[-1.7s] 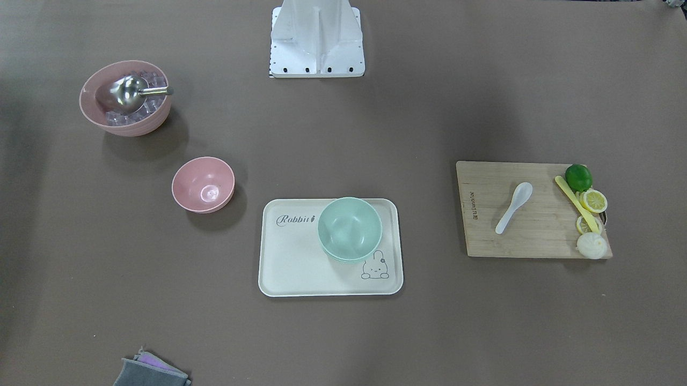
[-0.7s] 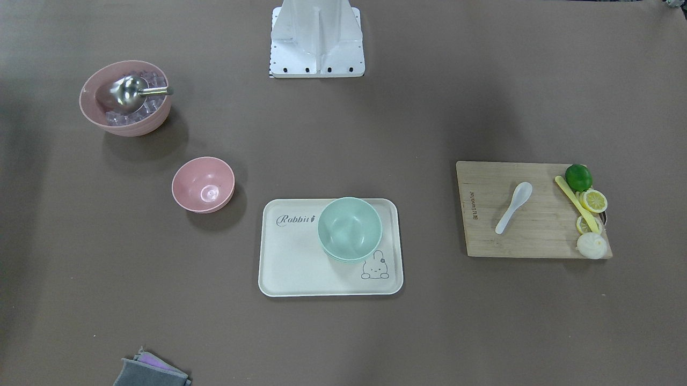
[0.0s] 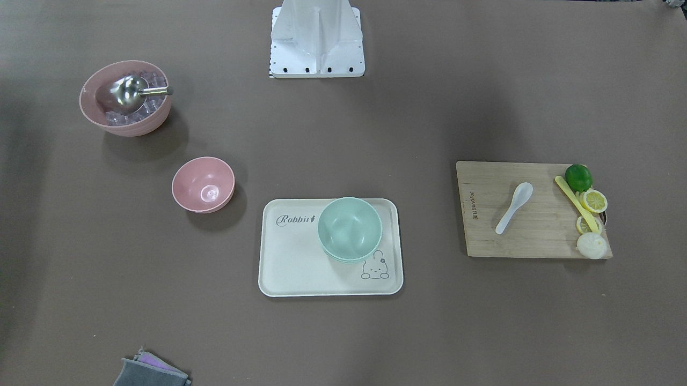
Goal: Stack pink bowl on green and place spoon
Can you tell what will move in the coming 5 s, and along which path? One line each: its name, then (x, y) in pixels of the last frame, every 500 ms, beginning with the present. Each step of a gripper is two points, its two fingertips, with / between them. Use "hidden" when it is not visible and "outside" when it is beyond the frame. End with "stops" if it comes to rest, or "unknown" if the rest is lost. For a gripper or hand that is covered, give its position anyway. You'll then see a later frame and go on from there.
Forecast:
robot's right gripper: outside outside outside outside outside (45, 204)/(3, 206) (153, 202)/(115, 209) (183, 194)/(147, 201) (195, 188)/(162, 195) (194, 189)/(176, 193) (185, 190)/(184, 191)

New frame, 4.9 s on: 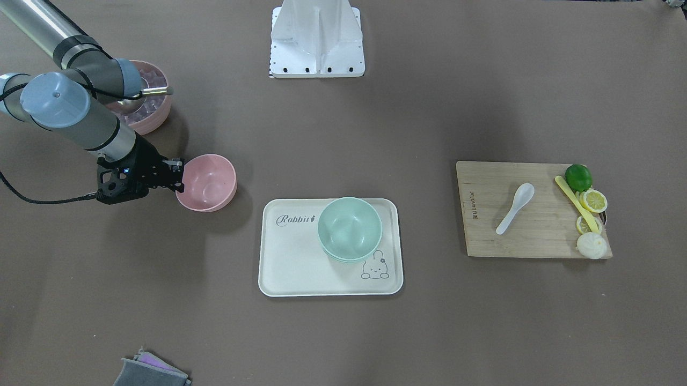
small pink bowl: (206, 182) (201, 185) (200, 188) (210, 191) (217, 194) (225, 197) (229, 198) (233, 196) (249, 197) (298, 202) (335, 207)
white spoon: (516, 206) (516, 206) (516, 206) (516, 206) (516, 206) (516, 206) (514, 207) (511, 209) (513, 210) (527, 211) (538, 211)
robot's left gripper: outside outside/(673, 167) (597, 203)/(558, 186) (553, 222)/(519, 202) (536, 222)/(505, 202) (526, 221)/(497, 202) (518, 220)/(497, 206) (505, 218)/(501, 215) (511, 219)/(508, 217) (531, 218)/(529, 217) (535, 219)/(533, 217)
robot's right gripper: (186, 191)/(184, 191) (176, 192)/(175, 192) (175, 196)/(173, 197) (186, 199)/(184, 199) (193, 201)/(191, 201) (200, 205)/(198, 206) (203, 207)/(201, 207) (204, 206)/(202, 206) (213, 204)/(212, 204) (260, 211)/(258, 211) (311, 217)/(309, 217)

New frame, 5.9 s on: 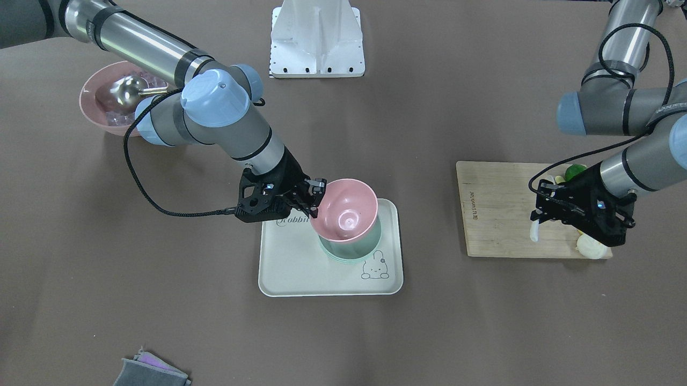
small pink bowl: (345, 211) (346, 216) (348, 222) stops
white spoon: (538, 212) (537, 213) (536, 214) (524, 215) (446, 217) (382, 224) (351, 235) (353, 242) stops
robot's left gripper: (535, 219)/(533, 218) (535, 219)/(533, 218) (535, 219)/(533, 218) (530, 222)/(528, 220) (461, 226)/(458, 225) (368, 235)/(365, 234) (348, 236)/(342, 233) (381, 234)/(346, 218) (501, 227)/(461, 214) (656, 205)/(608, 192) outside/(667, 167)
robot's right gripper: (318, 219)/(317, 219) (324, 222)/(322, 222) (326, 224)/(322, 225) (334, 223)/(309, 225) (314, 224)/(273, 228) (241, 218)/(203, 222) (224, 216)/(186, 221) (209, 221)/(172, 224) (105, 236)/(66, 238) outside outside

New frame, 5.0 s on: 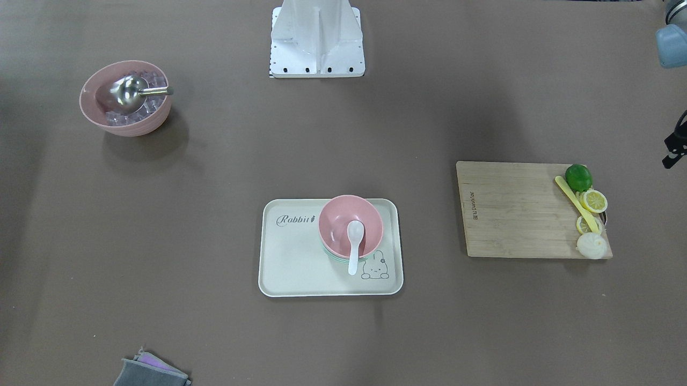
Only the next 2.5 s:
robot's left gripper: outside/(667, 167) outside outside stops

